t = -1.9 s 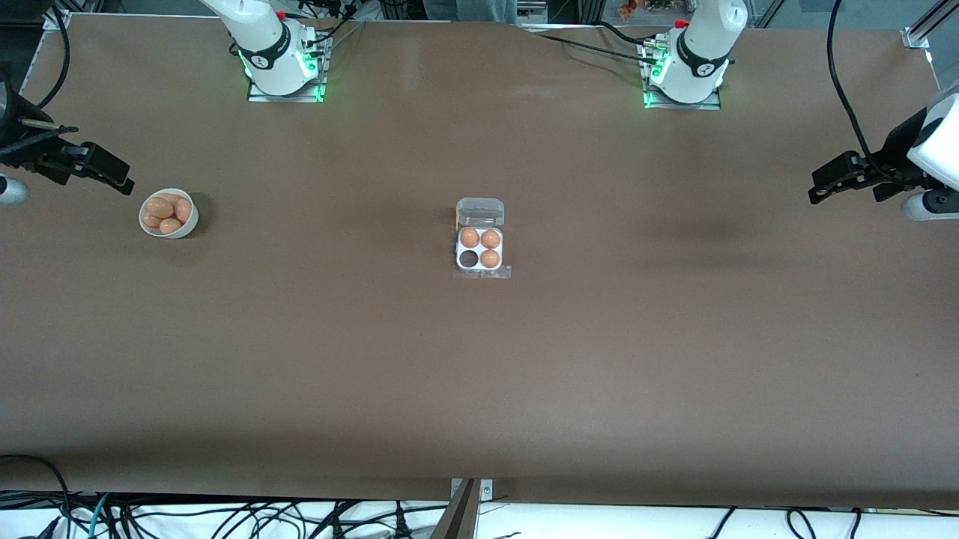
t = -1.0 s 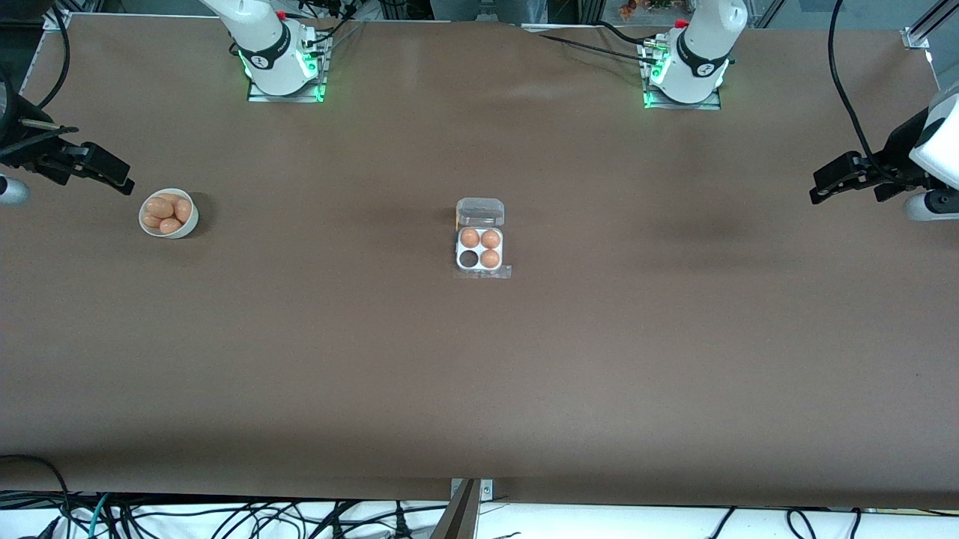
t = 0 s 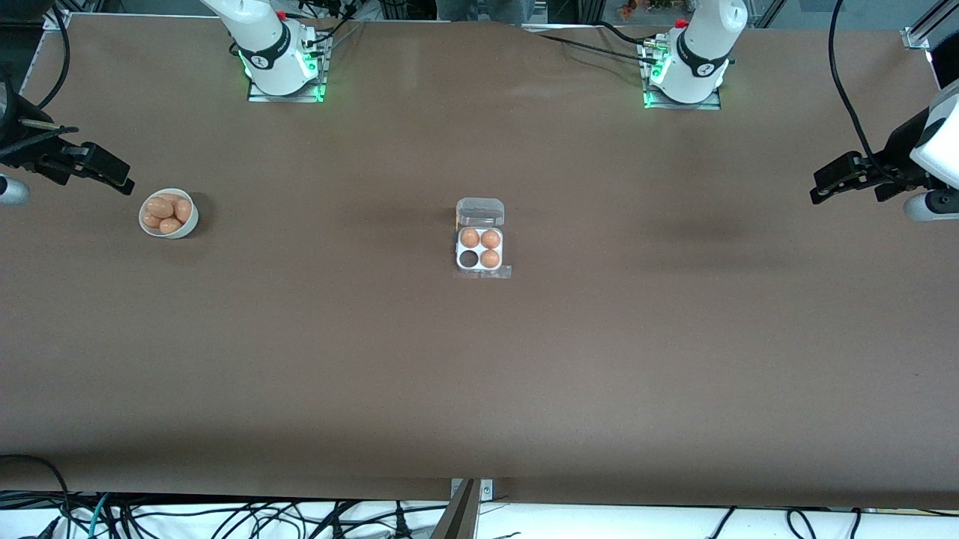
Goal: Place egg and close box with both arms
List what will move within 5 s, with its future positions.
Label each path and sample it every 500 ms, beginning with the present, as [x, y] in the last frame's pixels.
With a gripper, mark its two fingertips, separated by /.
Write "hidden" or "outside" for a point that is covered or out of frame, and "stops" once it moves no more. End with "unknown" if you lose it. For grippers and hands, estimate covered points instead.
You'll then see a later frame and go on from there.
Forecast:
brown egg: [160, 208] [160, 208] [160, 208] [160, 208] [160, 208] [160, 208] [160, 208] [160, 208] [160, 208] [188, 213] [247, 224]
robot's right gripper: [69, 180]/[128, 189] [69, 180]/[128, 189] [71, 181]/[129, 190] [87, 203]/[140, 209] [98, 219]/[143, 221] [133, 214]/[173, 213] [134, 208]/[174, 206] [144, 208]/[170, 207] [148, 208]/[168, 207] [146, 205]/[166, 204] [169, 217]/[192, 218]

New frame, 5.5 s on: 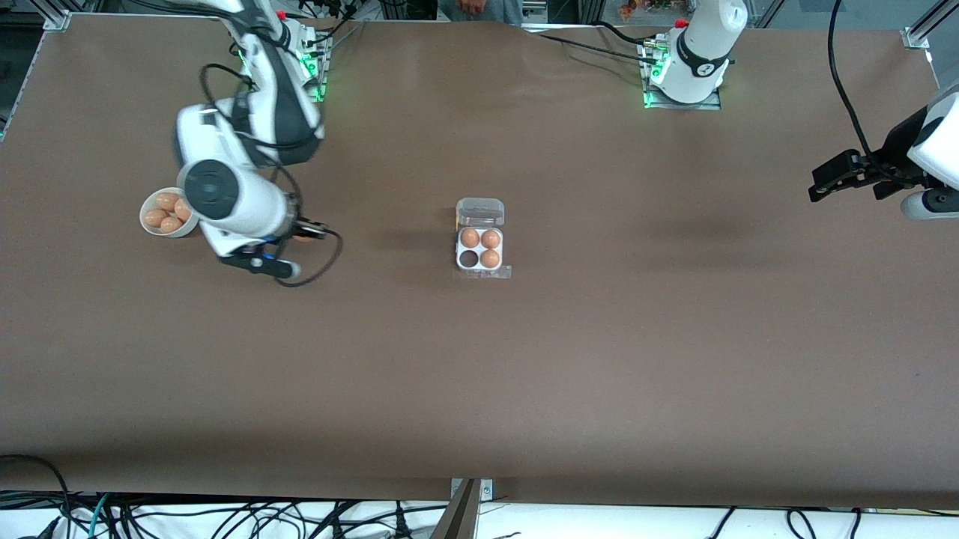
brown egg: [303, 234] hidden hidden hidden hidden [469, 258] stops
robot's left gripper: [813, 196]/[874, 193] [814, 196]/[874, 193] [814, 196]/[874, 193] [814, 196]/[874, 193] [810, 196]/[870, 193] [760, 197]/[814, 196] [647, 187]/[658, 187] [563, 170]/[563, 170] [510, 169]/[511, 169] [492, 168]/[493, 168] [491, 214]/[491, 214]
robot's right gripper: [289, 227]/[311, 233] [402, 237]/[421, 247] [454, 240]/[472, 249] [461, 246]/[479, 254] [455, 244]/[486, 260] [440, 259]/[474, 279] [393, 276]/[427, 300] [282, 283]/[325, 295] [154, 235]/[205, 238] [57, 150]/[117, 158] [43, 158]/[103, 168]

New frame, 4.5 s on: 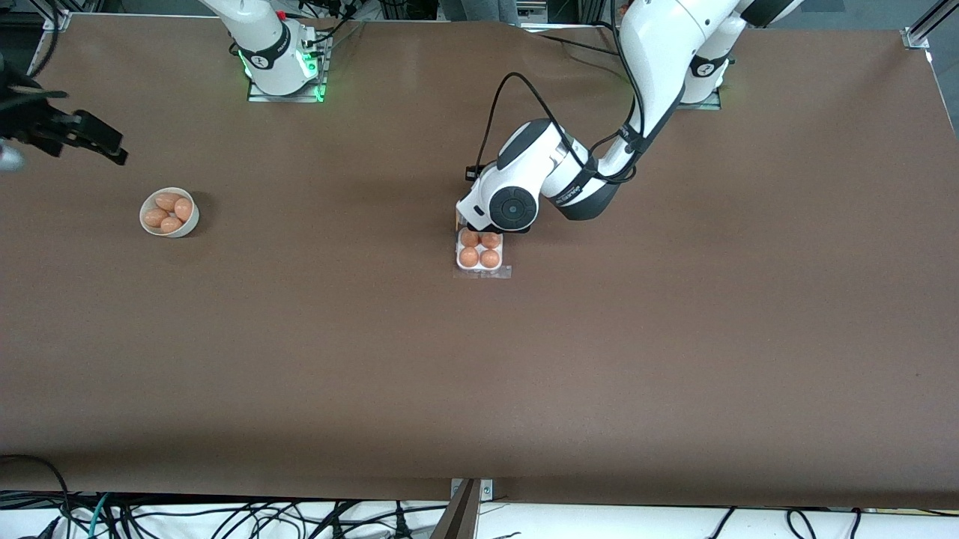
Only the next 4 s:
robot's left gripper: [493, 168]/[493, 168] [490, 211]/[491, 211] [505, 253]/[514, 252] [599, 286]/[646, 276] [709, 298]/[761, 279] [820, 236]/[880, 230] [807, 228]/[866, 223] stops
robot's right gripper: [61, 152]/[121, 160] [42, 157]/[102, 167] [44, 174]/[106, 181] [44, 181]/[106, 187] [51, 187]/[112, 193] stops

